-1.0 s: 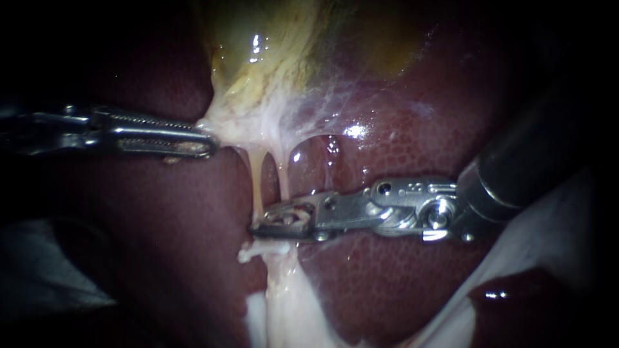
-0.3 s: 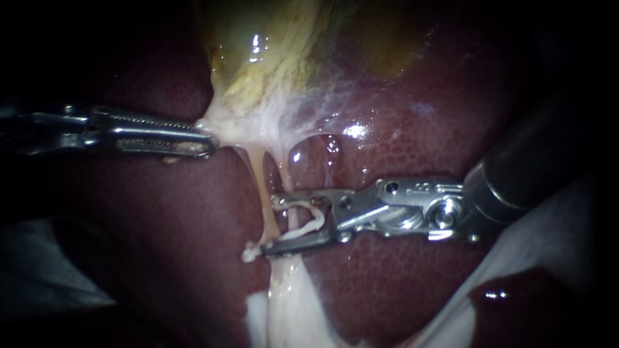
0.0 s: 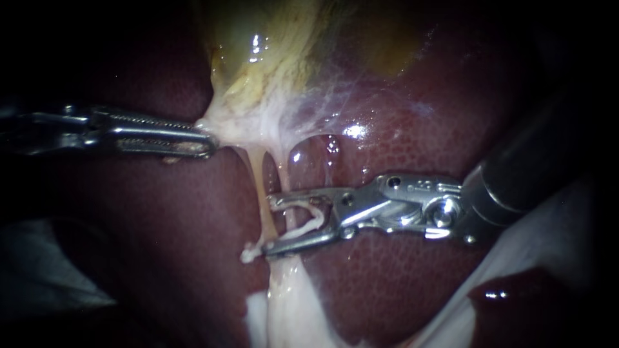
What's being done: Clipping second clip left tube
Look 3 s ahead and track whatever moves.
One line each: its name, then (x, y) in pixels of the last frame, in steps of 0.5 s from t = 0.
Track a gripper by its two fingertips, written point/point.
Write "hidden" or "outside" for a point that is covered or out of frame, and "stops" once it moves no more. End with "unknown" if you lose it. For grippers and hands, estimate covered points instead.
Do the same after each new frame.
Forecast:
white surgical clip: (297, 219) (299, 221) (280, 237) (267, 253) (263, 254) (262, 251) (261, 249)
right gripper: (270, 199)/(264, 251) (272, 203)/(270, 250) (247, 221)/(255, 270) (231, 237)/(238, 287) (226, 243)/(232, 282) (225, 246)/(229, 272) (224, 249)/(227, 263)

